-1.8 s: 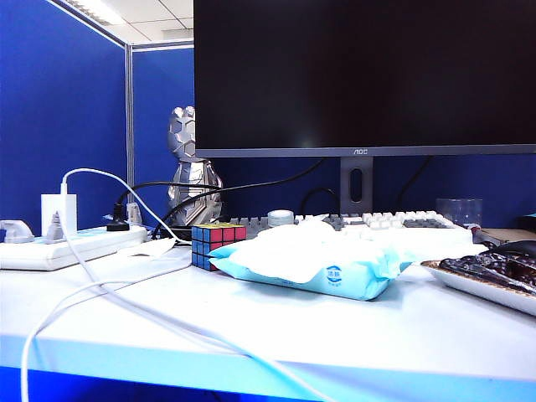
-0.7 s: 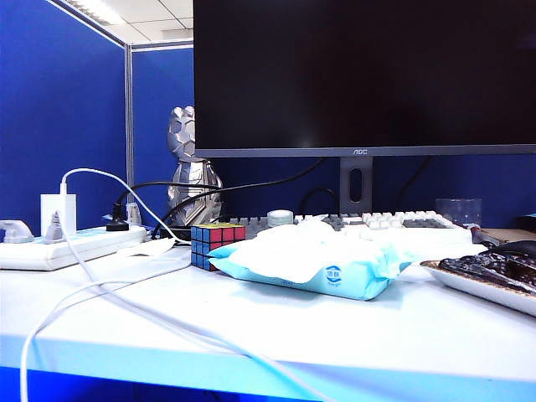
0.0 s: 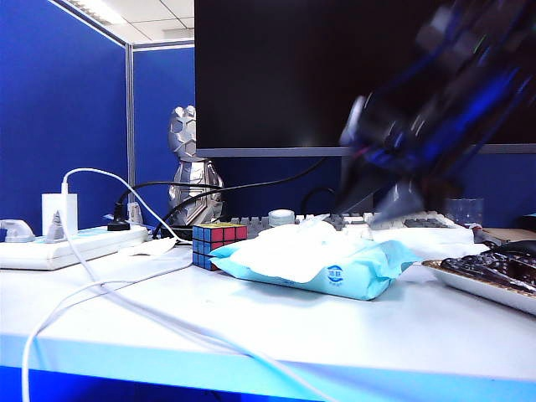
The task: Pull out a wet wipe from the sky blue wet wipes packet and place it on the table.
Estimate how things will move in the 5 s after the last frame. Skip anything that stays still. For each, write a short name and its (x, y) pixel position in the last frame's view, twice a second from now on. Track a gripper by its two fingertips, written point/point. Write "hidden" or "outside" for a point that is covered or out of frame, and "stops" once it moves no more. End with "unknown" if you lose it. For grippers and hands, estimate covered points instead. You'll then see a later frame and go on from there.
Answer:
white wet wipe: (313, 228) (313, 229) (309, 229) (301, 229) (291, 199) (221, 165) (164, 191) (157, 240) (168, 256) (174, 265) (174, 265)
robot's right gripper: (337, 213)/(373, 227) (312, 228)/(339, 235) (306, 238)/(332, 242) (307, 237)/(309, 237) (295, 175)/(297, 176) (236, 79)/(238, 81) (164, 114)/(167, 116) (167, 190)/(192, 202) (143, 148)/(176, 168) (208, 17)/(210, 18) outside

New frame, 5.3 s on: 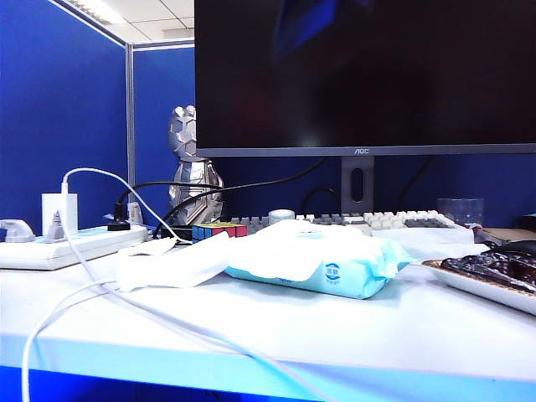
white wet wipe: (174, 265) (174, 265) (174, 265) (174, 266) (174, 266) (162, 275) (155, 281) (159, 280) stops
robot's right gripper: (268, 54)/(271, 55) (225, 200)/(228, 200) (223, 217)/(226, 217) (209, 245)/(212, 245) (220, 228)/(222, 228) (196, 288)/(198, 288) (161, 280)/(182, 280) (177, 152)/(180, 152) outside outside outside

